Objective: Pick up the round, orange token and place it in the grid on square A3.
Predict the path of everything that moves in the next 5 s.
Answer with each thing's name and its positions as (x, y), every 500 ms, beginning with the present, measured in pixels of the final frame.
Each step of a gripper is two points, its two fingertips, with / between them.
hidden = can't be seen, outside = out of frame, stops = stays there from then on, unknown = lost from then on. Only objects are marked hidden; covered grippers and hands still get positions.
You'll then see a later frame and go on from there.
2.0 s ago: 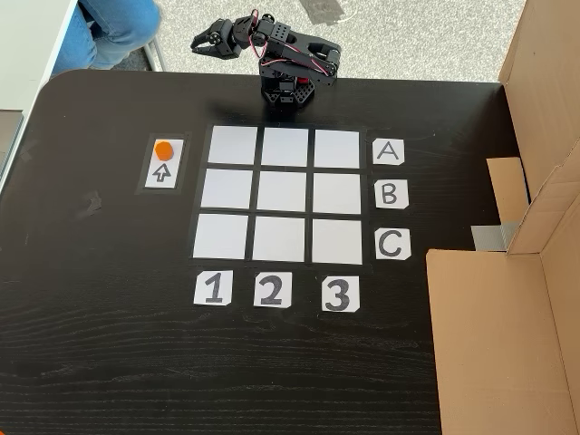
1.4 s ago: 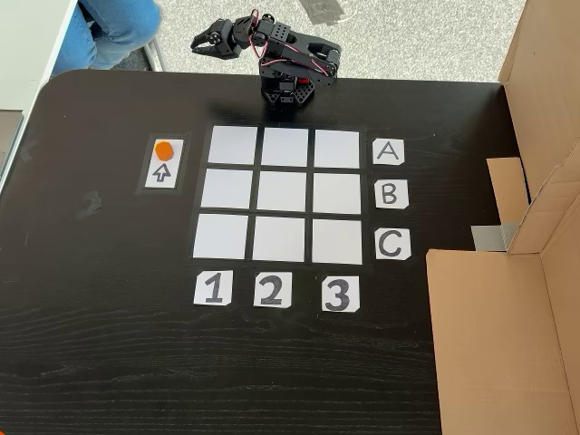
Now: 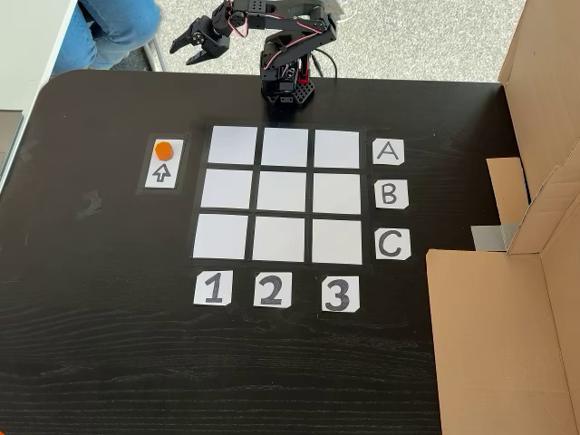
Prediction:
round orange token: (163, 150) (163, 150) (163, 150) (163, 150) (163, 150) (163, 150) (163, 150) (163, 150) (163, 150) (163, 150) (162, 131)
gripper: (185, 64)/(172, 55) (179, 72)/(153, 63) (173, 92)/(137, 85) (183, 110)/(145, 110) (183, 121)/(146, 126) (185, 132)/(149, 144) (176, 135)/(137, 149) (171, 139)/(133, 153) (174, 145)/(137, 161) (170, 150)/(159, 155) (155, 131)/(146, 136)

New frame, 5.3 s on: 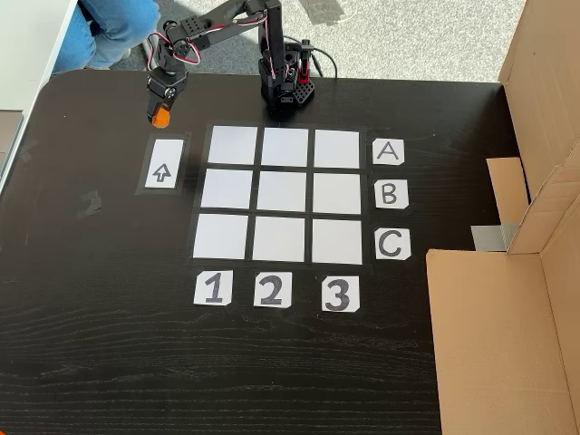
round orange token: (160, 117) (203, 121) (262, 122) (308, 125) (327, 133) (331, 138) stops
gripper: (162, 117)/(155, 122) (195, 118)/(196, 125) (263, 126)/(271, 131) (307, 128)/(318, 130) (322, 138)/(334, 139) (326, 143)/(338, 144) (325, 144)/(344, 148) (320, 146)/(354, 154) (270, 137)/(286, 137) (179, 85)/(166, 66) (162, 29)/(161, 28)

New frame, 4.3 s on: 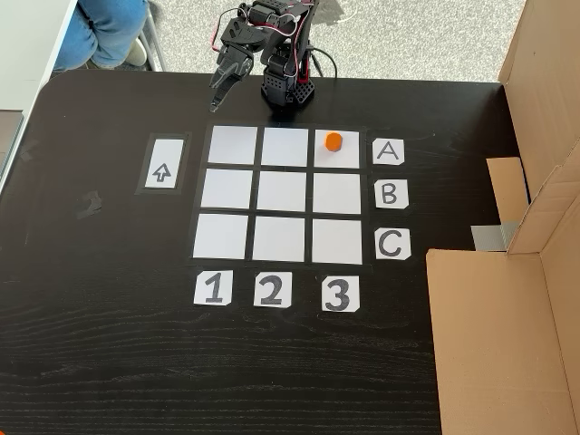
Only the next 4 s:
gripper: (211, 110)/(207, 97) (158, 40)/(149, 23) (177, 29)/(177, 29) (189, 43)/(189, 43) (191, 52)/(191, 52) stops

